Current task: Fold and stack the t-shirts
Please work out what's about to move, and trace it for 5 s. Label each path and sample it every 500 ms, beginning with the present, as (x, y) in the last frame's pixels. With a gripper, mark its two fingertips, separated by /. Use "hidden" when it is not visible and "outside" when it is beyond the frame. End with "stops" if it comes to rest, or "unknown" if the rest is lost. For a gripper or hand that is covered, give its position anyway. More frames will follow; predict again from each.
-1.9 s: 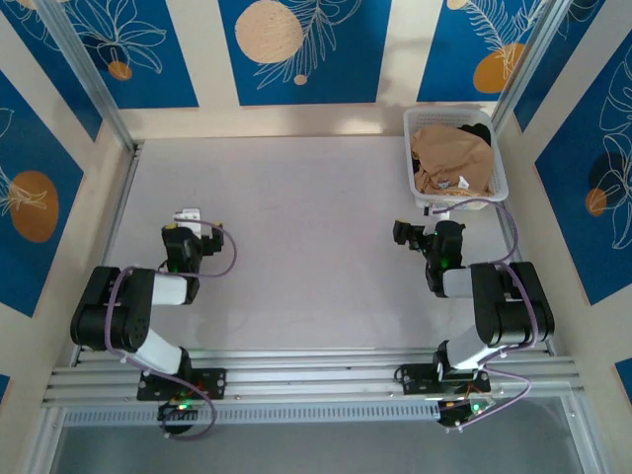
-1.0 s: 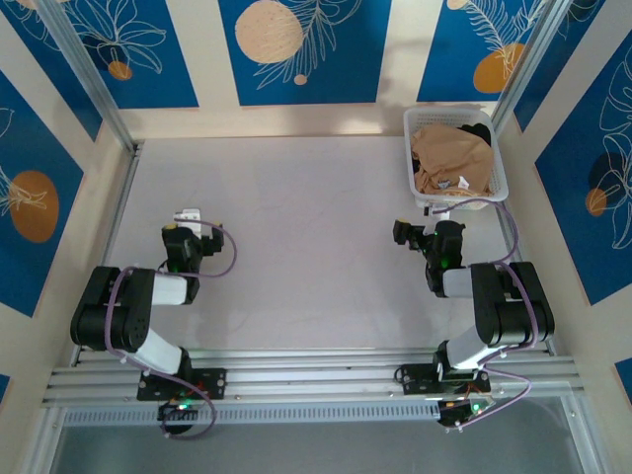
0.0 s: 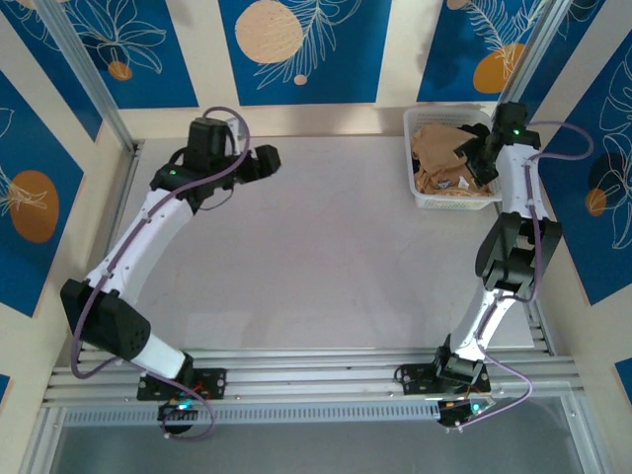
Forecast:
tan t-shirt with bear print: (451, 161) (451, 161) (451, 161) (450, 161) (399, 184) (347, 206) (295, 229) (300, 234) (304, 239) (308, 242) (318, 244)
robot's left gripper: (249, 167)/(276, 159) (269, 191)/(295, 185) (262, 195)/(289, 190) (252, 193)/(277, 189) (239, 179)/(265, 174) (203, 173)/(234, 165) (213, 247)/(243, 238) (194, 269)/(219, 250) (174, 293)/(193, 269) (173, 300)/(191, 277) (199, 282)/(215, 263)
robot's right gripper: (460, 156)/(473, 175) (449, 163)/(461, 181) (422, 161)/(435, 175) (432, 168)/(433, 168) (449, 60)/(450, 61) (329, 90)/(330, 91) (335, 264)/(336, 265) (295, 248)/(320, 242) (238, 283)/(258, 269) (247, 258)/(247, 257) (283, 180)/(284, 179)

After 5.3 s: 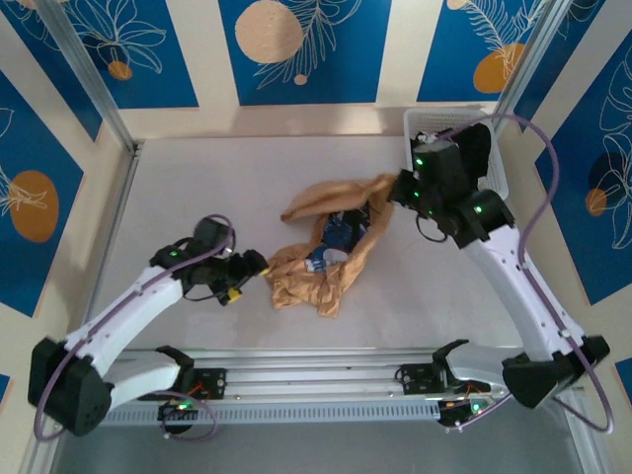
tan t-shirt with bear print: (331, 245) (349, 255) (336, 223) (311, 244) (311, 249) (317, 246) (317, 241) (306, 230) (296, 219) (282, 174) (265, 108)
robot's left gripper: (241, 291)/(264, 271) (281, 299)/(295, 290) (242, 216)/(242, 216) (211, 236)/(211, 236) (222, 225)/(236, 220) (234, 287)/(252, 279) (244, 285)/(254, 282) (233, 201)/(233, 201) (135, 178)/(135, 178) (171, 113)/(172, 113) (122, 24)/(122, 24)
robot's right gripper: (398, 183)/(398, 183) (419, 230)/(420, 231) (416, 192)/(417, 193) (421, 227)/(421, 228) (411, 226)/(412, 227) (411, 233)/(411, 233) (411, 236)/(411, 237) (408, 206)/(409, 207) (424, 173)/(425, 173) (394, 138)/(394, 138) (393, 56)/(394, 56)

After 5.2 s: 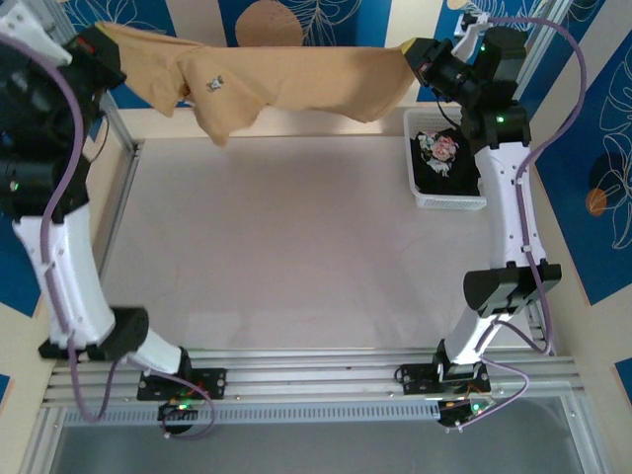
tan t-shirt with bear print: (259, 81) (268, 141) (278, 201) (289, 230) (292, 230) (289, 224) (287, 218) (286, 217) (287, 218) stops
robot's left gripper: (103, 30)/(103, 30) (205, 271)/(205, 271) (215, 301)/(215, 300) (214, 318)/(217, 314) (213, 274)/(218, 268) (213, 258)/(216, 256) (195, 221)/(209, 211) (192, 308)/(205, 298) (202, 311)/(206, 308) (212, 304)/(212, 304) (220, 319)/(220, 319)
robot's right gripper: (403, 47)/(404, 47) (372, 215)/(372, 216) (379, 256)/(379, 257) (399, 275)/(402, 278) (403, 265)/(408, 269) (374, 247)/(379, 251) (357, 227)/(369, 233) (380, 250)/(396, 260) (387, 255)/(402, 265) (396, 261)/(408, 273) (391, 274)/(400, 284)

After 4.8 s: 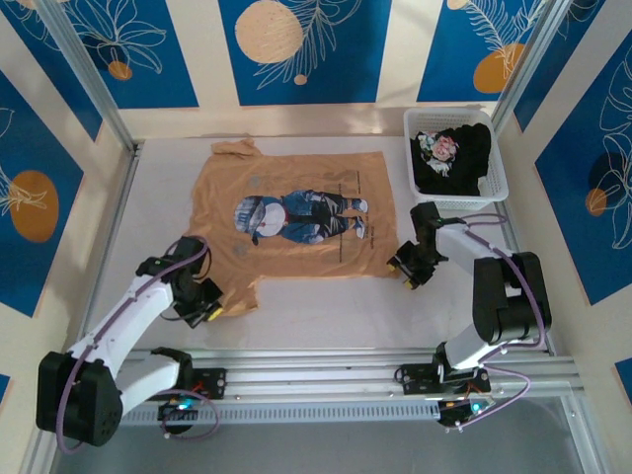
tan t-shirt with bear print: (287, 220) (288, 226) (293, 229) (306, 229) (304, 219) stops
robot's left gripper: (216, 313)/(216, 313) (223, 323)/(223, 323) (228, 329)/(228, 329) (246, 250)/(246, 250) (244, 203)/(244, 203) (225, 195)/(225, 195) (225, 189)/(225, 189) (216, 193)/(229, 190) (187, 258)/(205, 247) (197, 265)/(210, 254) (196, 262)/(197, 262)
robot's right gripper: (393, 270)/(405, 281) (396, 276)/(396, 277) (409, 293)/(409, 294) (409, 278)/(409, 279) (407, 254)/(408, 254) (407, 242)/(408, 243) (406, 234)/(406, 235) (398, 227)/(411, 237) (402, 247)/(417, 261) (401, 254)/(413, 269) (404, 262)/(404, 263)

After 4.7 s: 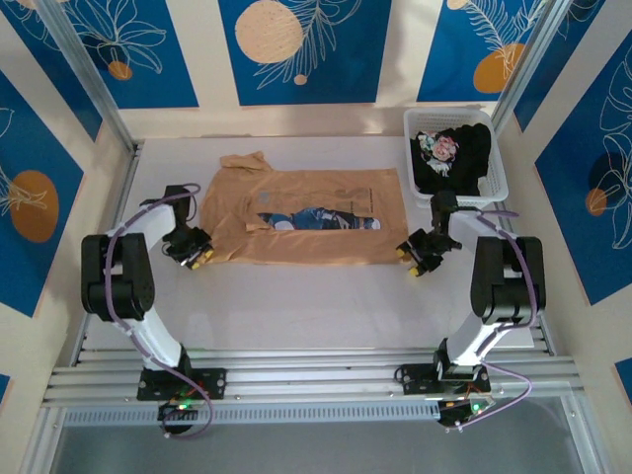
tan t-shirt with bear print: (302, 214) (300, 226) (301, 255) stops
robot's left gripper: (198, 264)/(206, 257) (191, 276)/(191, 276) (175, 302)/(191, 290) (237, 279)/(251, 269) (244, 265)/(249, 262) (264, 244)/(264, 244) (277, 242)/(286, 241) (261, 244)/(278, 243) (268, 250)/(273, 250) (264, 249)/(280, 249) (262, 252)/(279, 251)
robot's right gripper: (400, 256)/(409, 269) (407, 270)/(408, 271) (410, 297)/(423, 309) (368, 261)/(384, 271) (367, 259)/(383, 269) (372, 259)/(386, 267) stops

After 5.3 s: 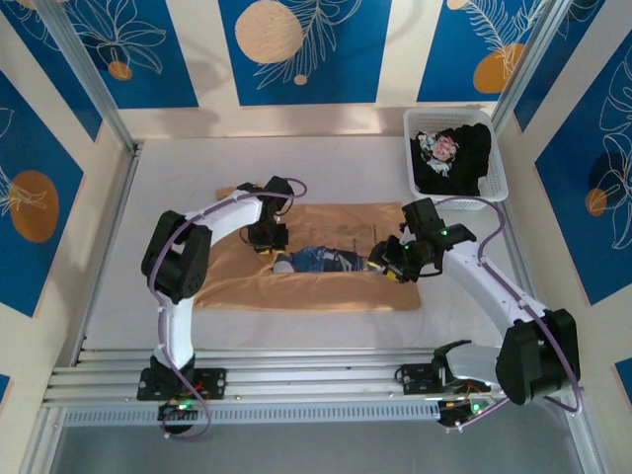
robot's left gripper: (269, 251)/(278, 251) (277, 254)/(280, 254) (261, 252)/(281, 251) (209, 288)/(220, 283) (191, 305)/(205, 297) (195, 217)/(210, 201) (206, 208)/(215, 197) (207, 197)/(212, 192) (203, 202)/(215, 194) (209, 199)/(211, 198) (211, 195)/(211, 195)
robot's right gripper: (372, 262)/(384, 271) (372, 262)/(384, 271) (383, 271)/(394, 280) (393, 292)/(401, 298) (386, 301)/(396, 308) (379, 227)/(393, 236) (375, 216)/(388, 224) (374, 219)/(387, 227) (374, 216)/(387, 224) (374, 214)/(387, 222) (377, 202)/(392, 209)

